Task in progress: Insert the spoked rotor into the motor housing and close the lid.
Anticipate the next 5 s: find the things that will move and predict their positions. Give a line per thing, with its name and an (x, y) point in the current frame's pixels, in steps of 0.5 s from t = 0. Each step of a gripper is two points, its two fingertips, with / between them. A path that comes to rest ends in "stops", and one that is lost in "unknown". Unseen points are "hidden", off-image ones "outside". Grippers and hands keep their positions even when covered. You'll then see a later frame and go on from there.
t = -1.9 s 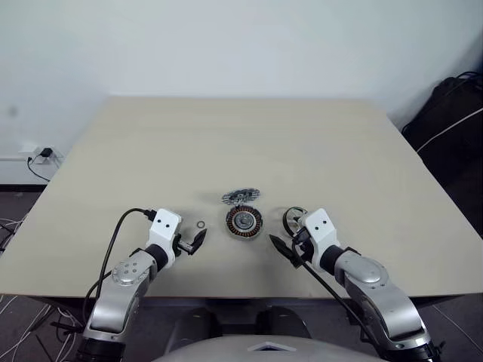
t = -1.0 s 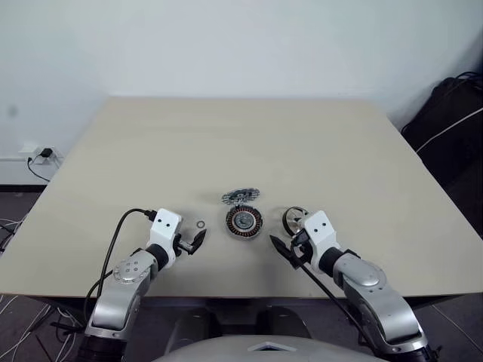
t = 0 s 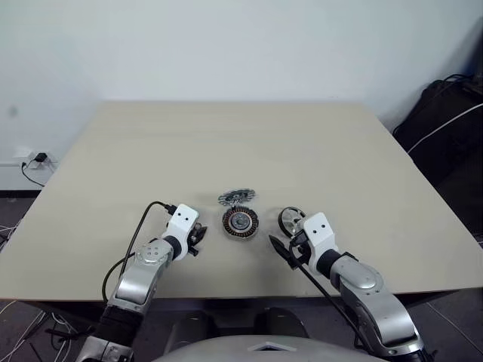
small metal ring: (198, 225) (204, 230) (245, 223) (246, 220) (245, 219) (244, 219) (244, 219) (244, 219) hidden hidden hidden
left gripper: (207, 226)/(192, 223) (208, 231)/(202, 228) (249, 225)/(243, 220) (250, 221)/(244, 218) (251, 222)/(242, 215) (239, 221)/(233, 218) (225, 223)/(221, 222) (217, 227)/(213, 227) stops
right gripper: (269, 235)/(294, 220) (267, 233)/(293, 219) (266, 232)/(292, 217) (267, 233)/(294, 218) (268, 234)/(294, 219) (265, 224)/(280, 215) (248, 219)/(254, 215) (242, 221)/(245, 218) (240, 222)/(243, 219) stops

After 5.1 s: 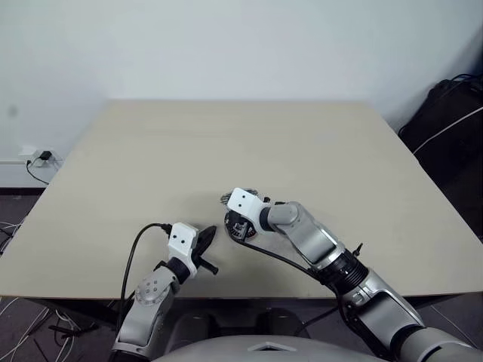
right gripper: (237, 222)/(240, 219) (237, 222)/(240, 219) (237, 222)/(240, 219) (239, 221)/(242, 219) (240, 221)/(243, 219) (244, 222)/(248, 219) (299, 215)/(310, 208) (309, 232)/(333, 224) (305, 232)/(323, 224) (301, 231)/(314, 222) (299, 231)/(310, 224)

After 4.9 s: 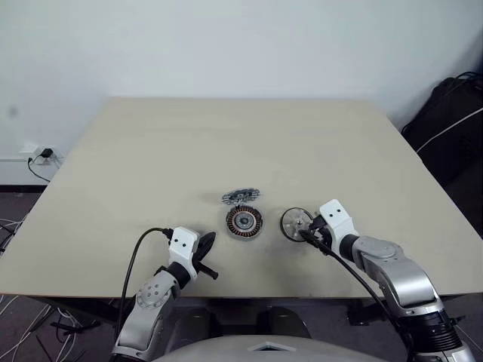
spoked rotor: (297, 225) (298, 224) (292, 222) (266, 224) (251, 218) (245, 218) stops
right gripper: (299, 231)/(309, 223) (302, 232)/(310, 225) (299, 230)/(305, 224) (274, 229)/(278, 224) (262, 221)/(265, 217) (255, 221)/(259, 218) (255, 222)/(259, 218) (253, 219)/(259, 208) (244, 212)/(249, 205) (244, 220)/(248, 215) (250, 228)/(252, 216)

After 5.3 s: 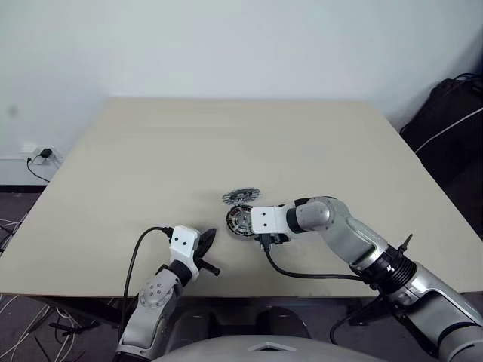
spoked rotor: (244, 220) (244, 220) (246, 218) (252, 222) (258, 231) (253, 232) (240, 225) (239, 227) stops
round motor housing: (244, 222) (244, 222) (246, 221) (252, 224) (257, 233) (252, 234) (240, 227) (239, 229) stops
gray motor lid: (241, 196) (241, 196) (250, 197) (263, 201) (274, 207) (271, 208) hidden (261, 213) (259, 213) (256, 212) (251, 216)
left gripper: (216, 229)/(213, 228) (214, 230)/(210, 229) (213, 231)/(210, 230) (214, 228)/(211, 227) (216, 225)/(213, 224) (218, 226)/(214, 225) (216, 228)/(213, 228) (217, 228)/(214, 227) (217, 231)/(213, 230) (216, 235)/(212, 234) (215, 240)/(211, 238)
right gripper: (254, 232)/(254, 216) (252, 233)/(253, 216) (255, 238)/(253, 210) (259, 243)/(258, 210) (258, 246)/(266, 216) (244, 240)/(263, 219) (222, 229)/(241, 215) (218, 200)/(227, 194) (247, 201)/(253, 197) (277, 213)/(282, 210) (251, 210)/(256, 207)

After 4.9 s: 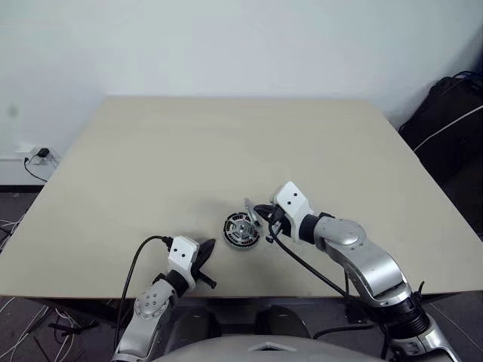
gray motor lid: (253, 214) (241, 228) (241, 228) (241, 228) (241, 228) (243, 229) (246, 231) stops
left gripper: (216, 240)/(212, 238) (211, 238)/(207, 238) (209, 236)/(205, 235) (207, 236)/(203, 235) (204, 235)/(200, 235) (203, 234)/(199, 233) (206, 232)/(202, 231) (207, 229)/(203, 229) (211, 221)/(208, 219) (225, 222)/(221, 220) (238, 224)/(234, 222)
right gripper: (254, 208)/(258, 205) (237, 224)/(241, 220) (238, 227)/(244, 218) (238, 229)/(244, 212) (234, 234)/(241, 212) (235, 237)/(241, 213) stops

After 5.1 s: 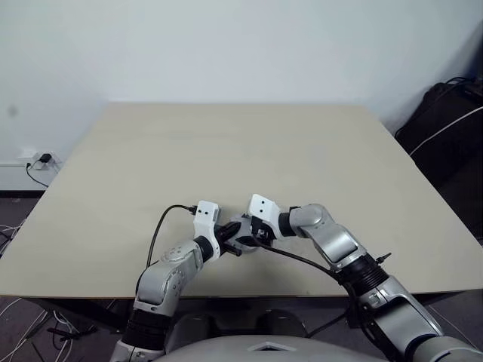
round motor housing: (245, 235) (250, 235) (252, 236) (253, 236) (253, 236) (251, 236) (247, 236) (245, 236) (244, 237) (239, 228) (233, 214)
gray motor lid: (246, 232) (251, 232) (253, 233) (254, 233) (254, 233) (251, 233) (248, 232) (246, 233) (244, 234) (239, 224) (233, 210)
left gripper: (241, 224)/(237, 222) (240, 226)/(236, 224) (239, 227)/(235, 225) (240, 227)/(236, 225) (241, 227)/(237, 225) (239, 226)/(235, 224) (235, 225)/(231, 223) (233, 226)/(229, 224) (217, 221)/(214, 219) (195, 216)/(192, 214) (195, 220)/(193, 219)
right gripper: (235, 239)/(242, 216) (242, 242)/(250, 217) (254, 246)/(264, 221) (267, 240)/(281, 223) (264, 226)/(280, 222) (256, 229)/(263, 227) (251, 232)/(258, 230) (251, 238)/(258, 235) (251, 240)/(257, 237) (246, 231)/(253, 229) (240, 216)/(248, 215)

